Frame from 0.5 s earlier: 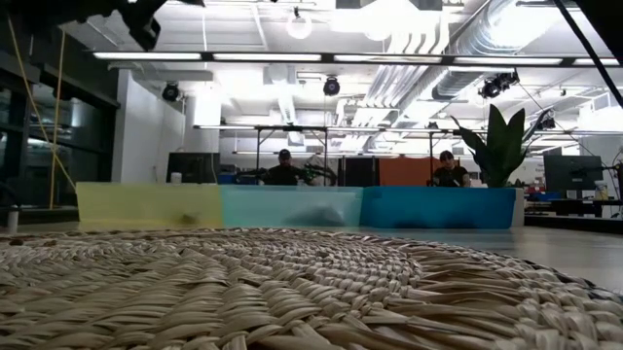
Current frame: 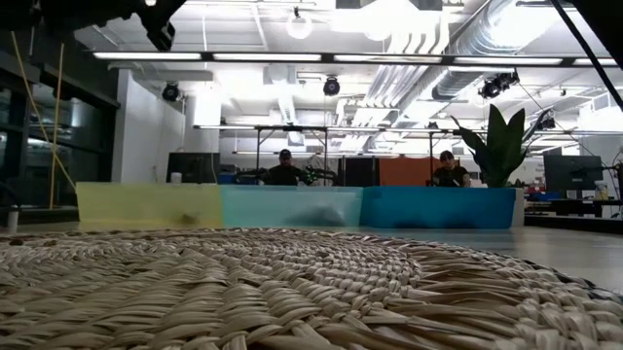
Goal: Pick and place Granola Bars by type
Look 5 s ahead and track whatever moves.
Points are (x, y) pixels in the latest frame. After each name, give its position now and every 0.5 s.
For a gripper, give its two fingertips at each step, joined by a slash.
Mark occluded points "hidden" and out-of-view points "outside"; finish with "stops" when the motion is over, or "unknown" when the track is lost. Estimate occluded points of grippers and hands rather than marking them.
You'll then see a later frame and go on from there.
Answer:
wrapped granola bar: hidden hidden hidden hidden hidden (207, 43) (189, 122) (188, 174) (189, 186) (196, 192) (193, 214)
robot's left gripper: outside outside outside outside outside outside (185, 96)/(188, 96) (187, 146)/(191, 147) (189, 160)/(193, 161) (187, 156)/(196, 157) (198, 144)/(214, 143)
robot's right gripper: outside outside outside outside outside (212, 61)/(238, 72) (225, 66)/(253, 77) (224, 65)/(252, 76) (230, 69)/(258, 79) (230, 70)/(258, 80) (243, 78)/(270, 86)

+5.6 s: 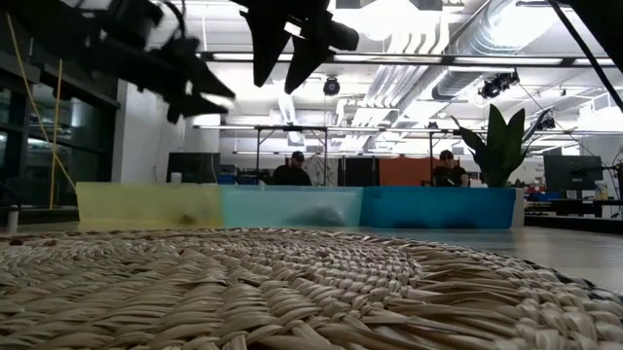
robot's left gripper: (221, 113)/(229, 100) (176, 70)/(176, 50) (136, 52)/(128, 25) (134, 36)/(123, 8) (138, 21)/(138, 19) (157, 36)/(157, 36) (157, 29)/(157, 29) (150, 19)/(150, 19) (149, 66)/(149, 66) (157, 65)/(157, 65) (147, 96)/(147, 96)
robot's right gripper: (260, 87)/(286, 92) (274, 54)/(292, 59) (330, 31)/(334, 31) (400, 50)/(400, 50) (431, 49)/(431, 49) (423, 56)/(423, 56) (462, 34)/(462, 34) (484, 33)/(484, 33) (490, 81)/(490, 81) (490, 90)/(490, 90) (491, 97)/(491, 97)

